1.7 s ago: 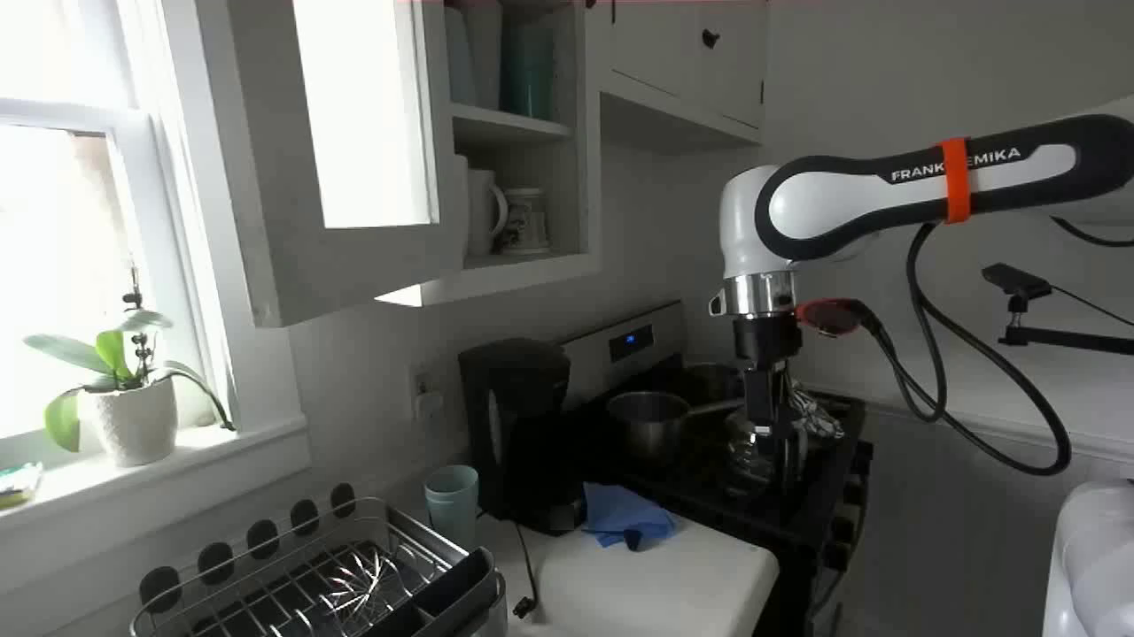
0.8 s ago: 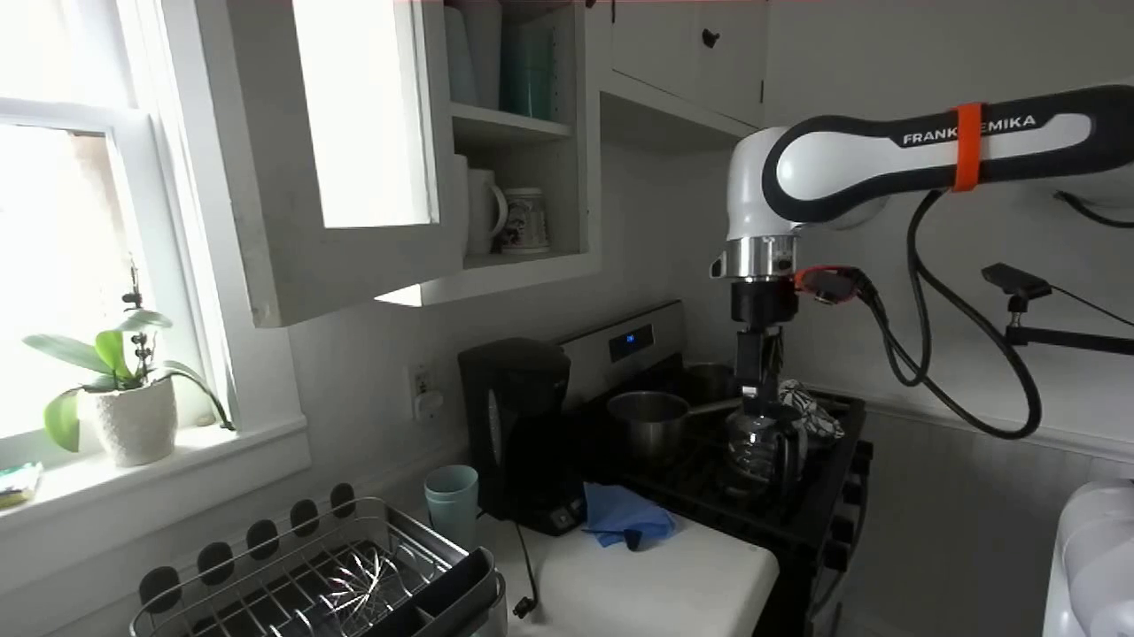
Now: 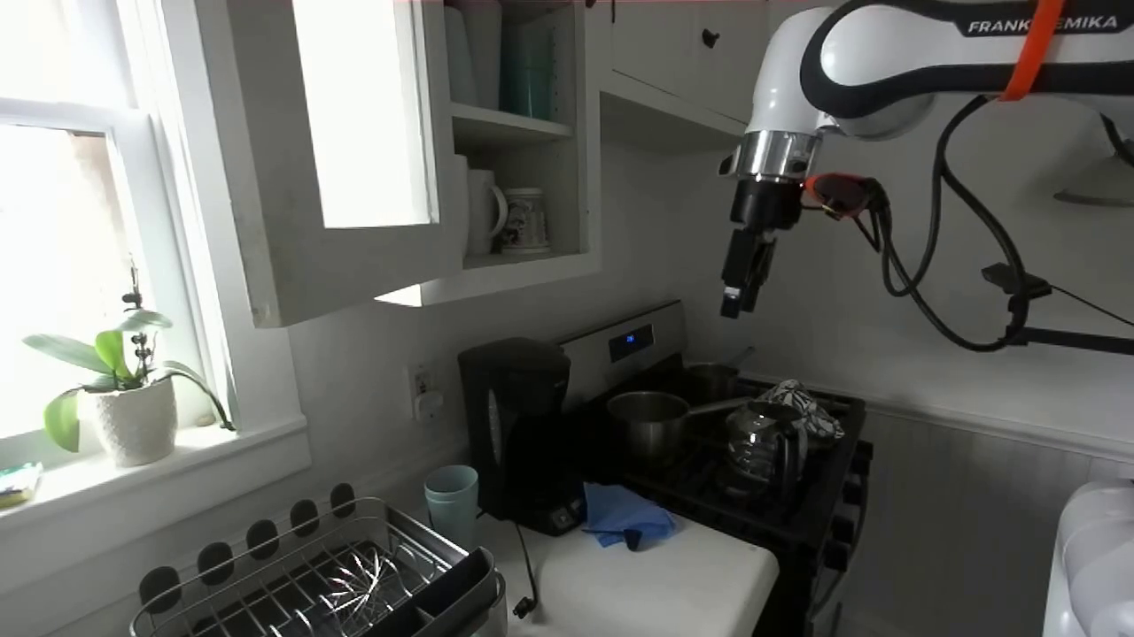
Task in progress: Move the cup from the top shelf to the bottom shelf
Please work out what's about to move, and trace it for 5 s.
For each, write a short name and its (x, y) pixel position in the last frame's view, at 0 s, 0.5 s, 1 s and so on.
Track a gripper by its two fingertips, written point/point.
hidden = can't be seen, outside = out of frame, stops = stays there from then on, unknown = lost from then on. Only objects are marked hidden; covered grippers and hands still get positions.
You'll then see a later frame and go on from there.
gripper: (746, 312)/(730, 318) (742, 293)/(729, 299) (740, 286)/(729, 291) (727, 231)/(725, 233) (669, 175)/(669, 179) (606, 116)/(598, 123) (552, 87)/(531, 92) (521, 89)/(496, 91) (521, 87)/(497, 89) (521, 89)/(496, 91) (510, 78)/(481, 79)

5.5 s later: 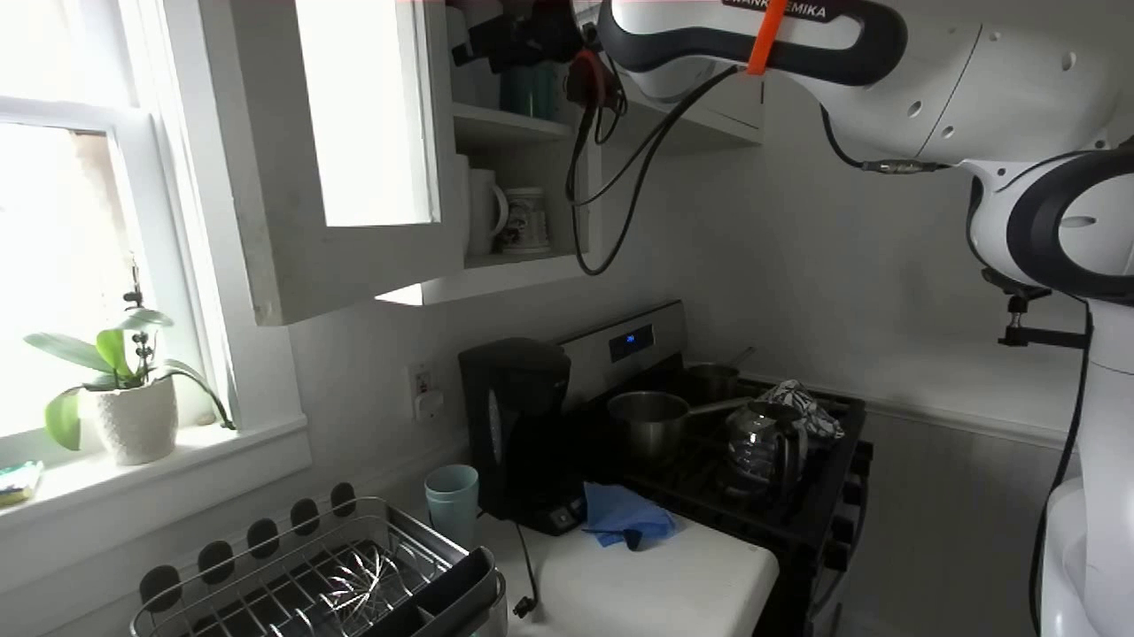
pale blue plastic cup: (450, 57) (450, 57) (450, 57) (450, 57) (450, 57) (451, 54) (456, 49) (464, 43) (479, 39) (494, 42) (507, 51)
gripper: (491, 67)/(457, 59) (480, 70)/(444, 60) (475, 76)/(438, 66) (471, 78)/(433, 68) (463, 78)/(430, 69) (464, 73)/(432, 64) (467, 63)/(433, 53) (474, 49)/(439, 38) (499, 47)/(463, 40) (513, 39)/(476, 29) (531, 45)/(494, 36)

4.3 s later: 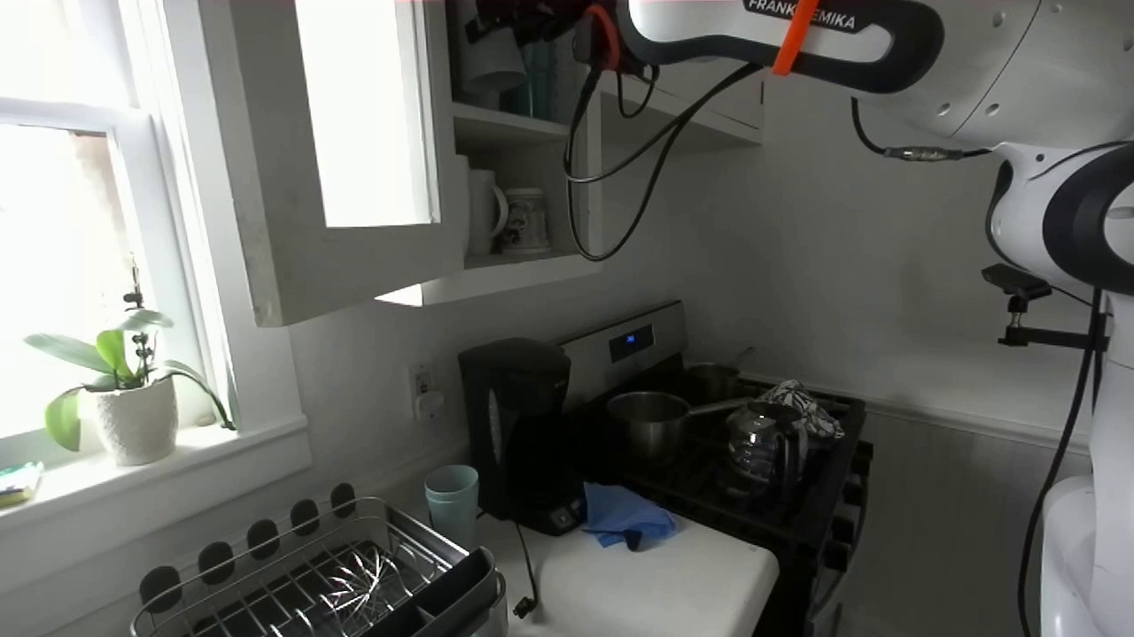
pale blue plastic cup: (489, 39) (502, 48) (516, 58) (526, 71) (530, 84) (535, 102) (538, 130) (539, 161) (540, 185) (537, 190) (527, 195)
gripper: (509, 44)/(472, 34) (524, 41)/(487, 31) (540, 59)/(504, 51) (545, 81)/(508, 74) (550, 93)/(513, 85) (556, 108)/(520, 103) (550, 139)/(516, 136) (549, 167)/(517, 167) (560, 191)/(529, 194) (559, 193)/(528, 196) (546, 198)/(515, 200)

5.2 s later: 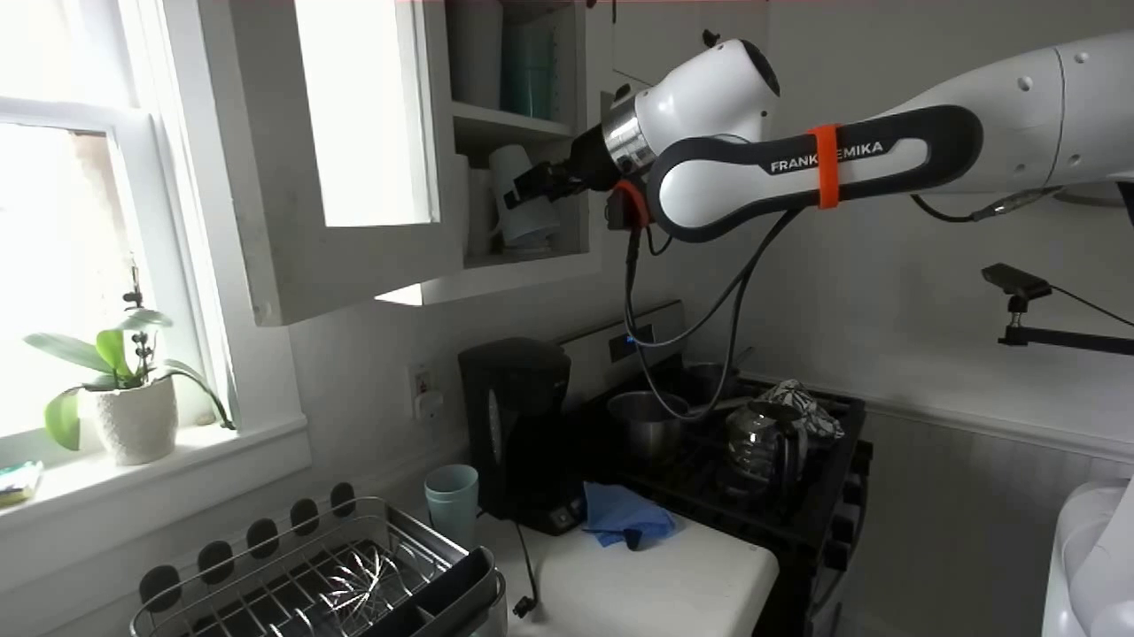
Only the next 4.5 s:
pale blue plastic cup: (523, 196) (513, 205) (505, 209) (498, 212) stops
gripper: (539, 200)/(509, 203) (529, 210)/(498, 214) (520, 215)/(490, 219) (516, 219)/(486, 223) (519, 225)/(485, 230) (522, 226)/(487, 230) (530, 228)/(493, 229) (546, 226)/(511, 229) (563, 211)/(531, 211) (599, 190)/(571, 190)

